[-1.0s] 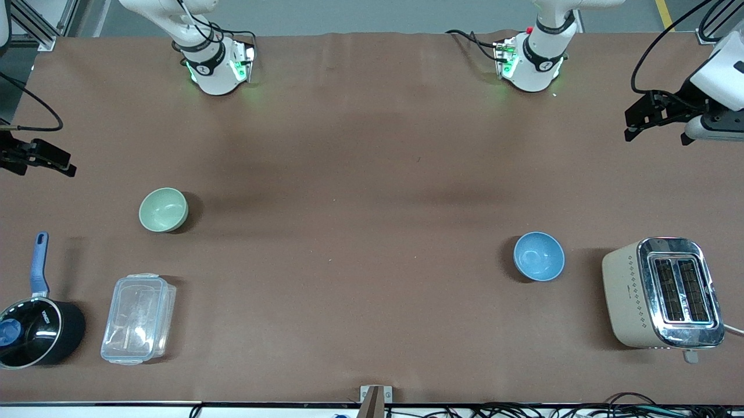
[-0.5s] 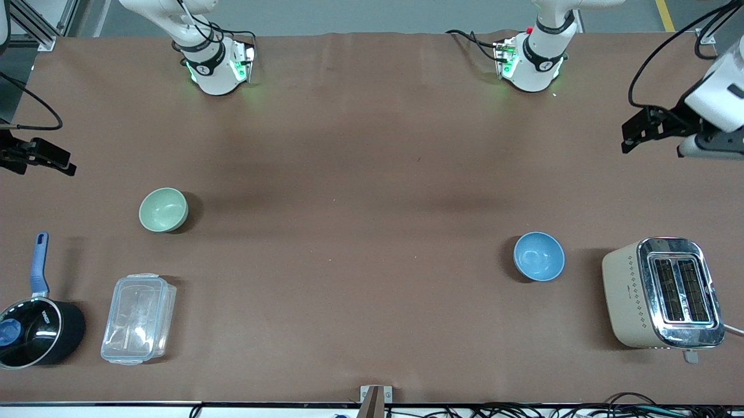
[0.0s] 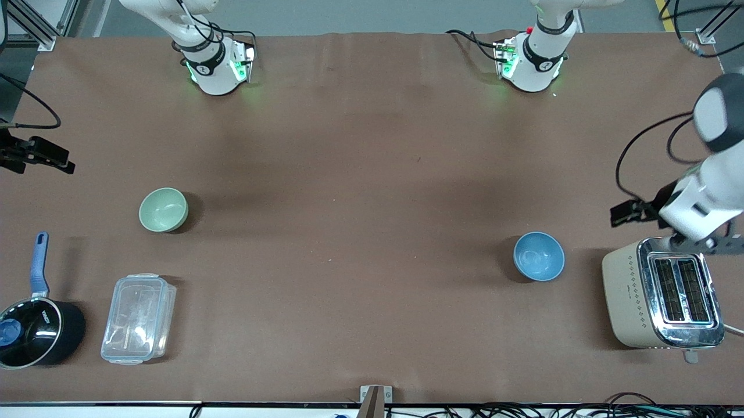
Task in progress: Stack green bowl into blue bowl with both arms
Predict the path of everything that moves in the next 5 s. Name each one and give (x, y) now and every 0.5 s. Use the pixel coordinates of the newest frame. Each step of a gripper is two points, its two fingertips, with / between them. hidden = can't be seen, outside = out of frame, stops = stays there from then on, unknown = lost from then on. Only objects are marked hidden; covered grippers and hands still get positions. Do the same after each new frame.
green bowl: (164, 210) (164, 210) (164, 210) (164, 210) (164, 210) (167, 210) (169, 217) (171, 223) (223, 221) (283, 216) (336, 205)
blue bowl: (539, 257) (539, 257) (539, 257) (539, 257) (525, 254) (473, 235) (417, 218) (361, 202) stops
robot's left gripper: (612, 226)/(655, 227) (570, 254)/(606, 254) (556, 254)/(586, 255) (554, 257)/(566, 257) (554, 259)/(556, 259) (487, 231)/(489, 231) (405, 201)/(407, 200) (373, 196)/(375, 195) (377, 198)/(379, 198) (371, 210)/(390, 205) (472, 234)/(508, 219)
robot's right gripper: (25, 169)/(71, 170) (48, 187)/(84, 188) (87, 196)/(118, 197) (114, 211)/(142, 210) (137, 209)/(152, 209) (147, 208)/(148, 208) (126, 212)/(128, 212) (139, 219)/(140, 219) (205, 219)/(207, 220) (261, 211)/(262, 211) (313, 201)/(314, 201)

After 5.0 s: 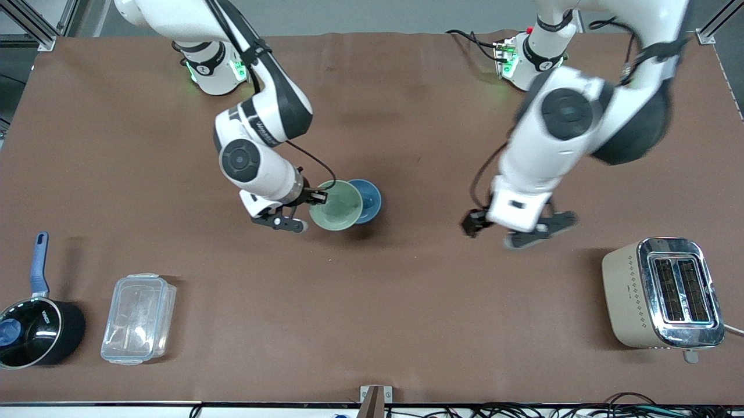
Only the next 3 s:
green bowl: (336, 206) (350, 197) stops
robot's left gripper: (470, 233)/(506, 219) (570, 207)/(617, 200) (624, 166)/(674, 163) (625, 152)/(676, 150) (624, 153)/(674, 150) stops
robot's right gripper: (312, 201)/(314, 201) (330, 193)/(331, 193) (323, 193)/(334, 195) (267, 205)/(298, 213) (149, 199)/(186, 207) (54, 175)/(93, 183) outside/(23, 160)

